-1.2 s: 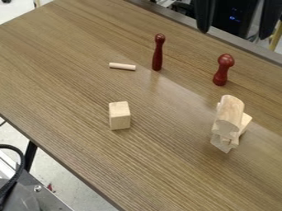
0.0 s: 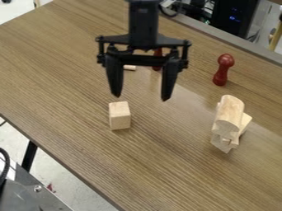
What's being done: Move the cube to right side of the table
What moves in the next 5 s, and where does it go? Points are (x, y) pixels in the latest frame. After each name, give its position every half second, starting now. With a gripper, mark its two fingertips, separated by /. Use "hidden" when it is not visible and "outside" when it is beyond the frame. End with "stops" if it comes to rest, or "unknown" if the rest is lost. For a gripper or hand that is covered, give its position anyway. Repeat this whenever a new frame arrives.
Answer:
light wooden cube: (119, 115) (119, 115) (119, 115) (120, 115) (123, 112) (135, 99) (182, 64) (247, 80) (270, 109) (275, 131) (275, 141)
black robot gripper: (117, 97)/(164, 101) (110, 105)/(155, 108) (103, 113)/(146, 116) (100, 119)/(139, 121) (110, 117)/(140, 117) (122, 102)/(149, 102) (167, 67)/(198, 67) (230, 80)/(263, 86) (255, 107)/(280, 116) (261, 129)/(280, 139) (260, 139)/(280, 152)

